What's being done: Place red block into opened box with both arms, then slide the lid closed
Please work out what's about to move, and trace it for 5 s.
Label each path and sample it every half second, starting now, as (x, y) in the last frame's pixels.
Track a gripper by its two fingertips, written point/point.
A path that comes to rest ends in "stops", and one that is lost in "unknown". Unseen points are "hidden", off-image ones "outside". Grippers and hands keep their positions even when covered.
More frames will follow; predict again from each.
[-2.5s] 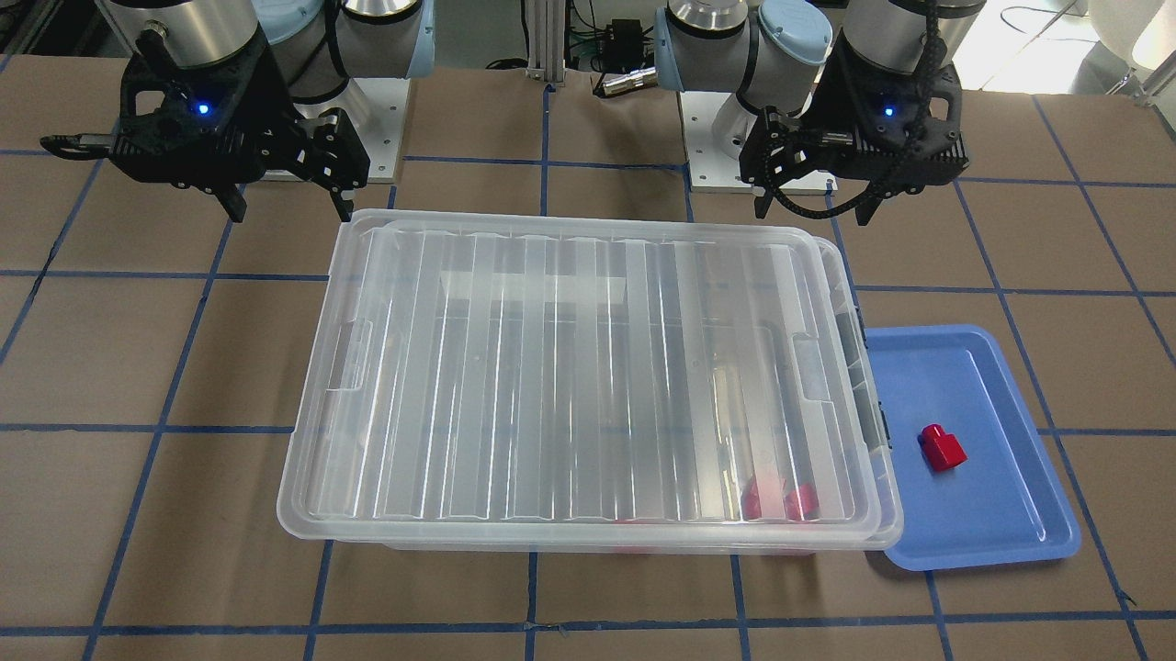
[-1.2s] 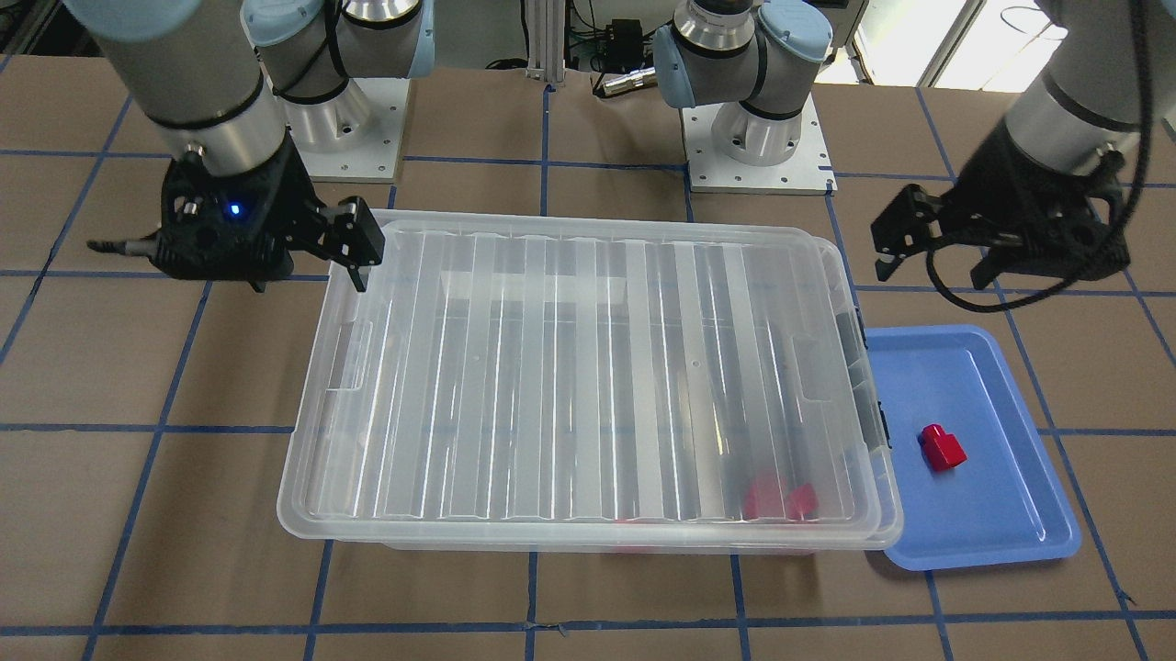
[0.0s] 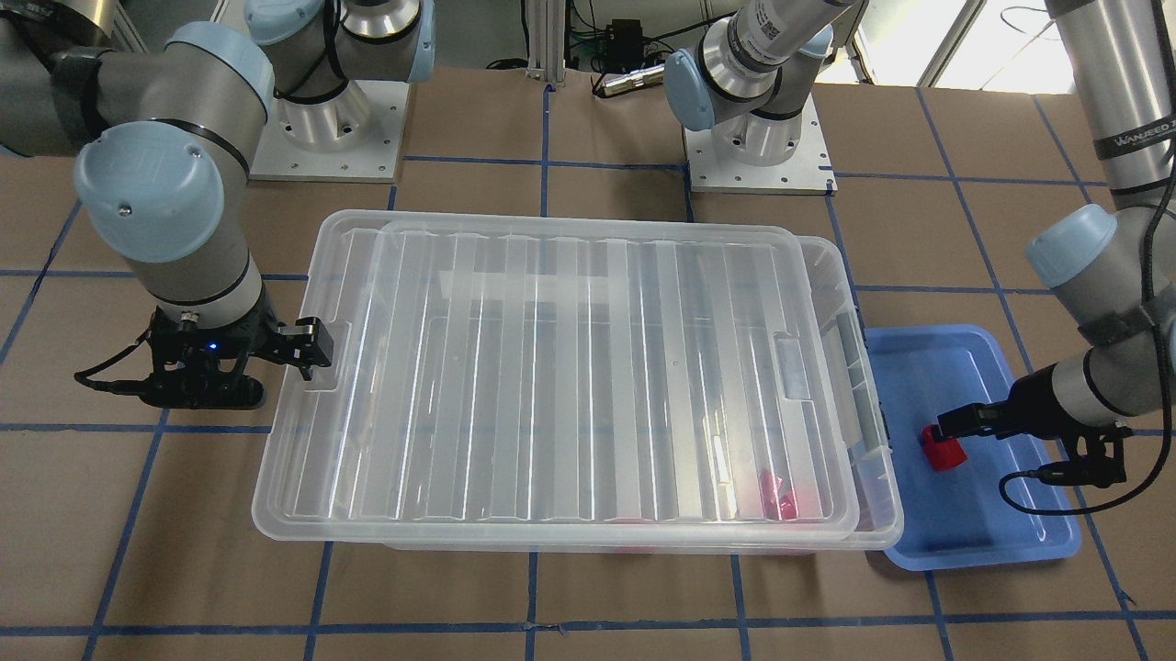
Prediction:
clear plastic lid: (559, 375) (495, 373) (436, 372) (406, 371) stops
red block: (943, 446) (943, 446) (943, 446) (966, 437) (1012, 420) (969, 402) (863, 384) (767, 368) (755, 371) (743, 374) (735, 376)
robot's left gripper: (989, 433)/(932, 436) (978, 438)/(923, 442) (955, 437)/(911, 442) (947, 443)/(927, 445) (1017, 437)/(991, 438) (957, 365)/(925, 361) (805, 336)/(776, 333) (770, 363)/(744, 361) (754, 370)/(730, 369) (748, 370)/(723, 370) (787, 374)/(723, 375)
robot's right gripper: (304, 372)/(217, 370) (246, 376)/(156, 375) (173, 374)/(79, 376) (151, 371)/(57, 373) (154, 365)/(58, 368) (216, 275)/(121, 276) (331, 219)/(238, 212) (329, 220)/(235, 209) (330, 221)/(237, 210) (313, 225)/(217, 218) (163, 242)/(64, 238)

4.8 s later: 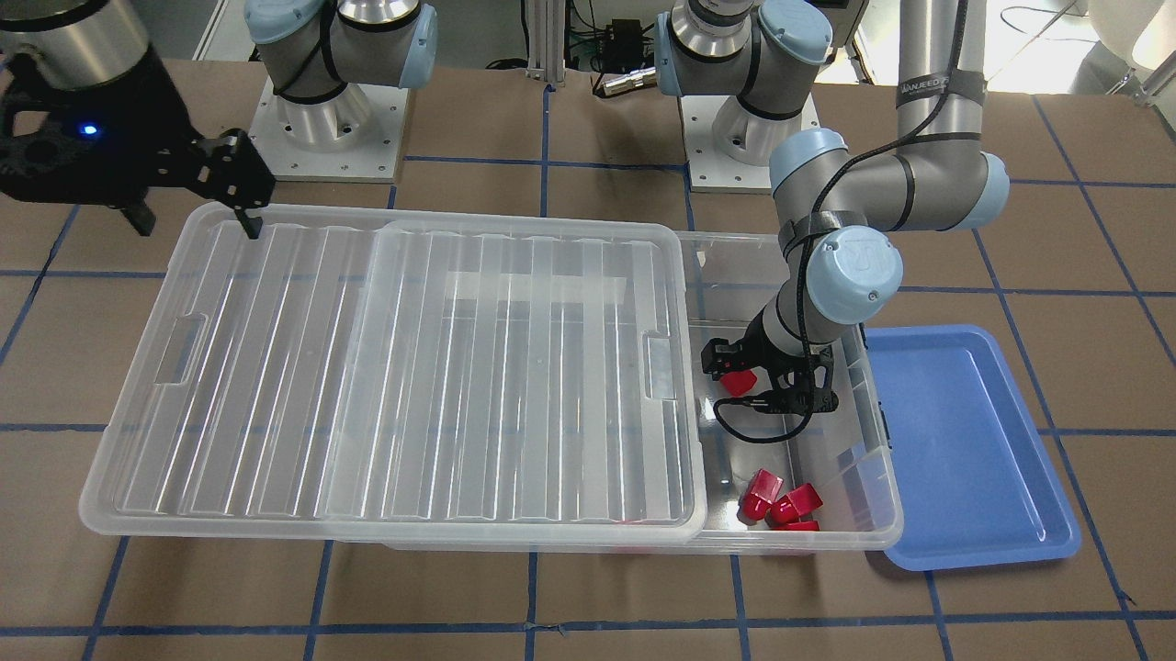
clear plastic lid: (402, 371) (402, 371) (405, 371) (436, 372) (468, 372) (532, 374) (582, 375) (592, 375) stops
robot's left gripper: (771, 373)/(716, 374) (818, 356)/(745, 356) (819, 279)/(733, 272) (805, 249)/(716, 239) (816, 243)/(725, 235) (844, 235)/(752, 229) stops
robot's right gripper: (226, 236)/(127, 232) (92, 263)/outside (130, 314)/(43, 316) (154, 320)/(72, 323) (190, 322)/(107, 328) (268, 327)/(187, 335) (318, 325)/(238, 332) (299, 298)/(208, 305) (360, 208)/(262, 210) (372, 197)/(276, 198) (371, 197)/(275, 198)

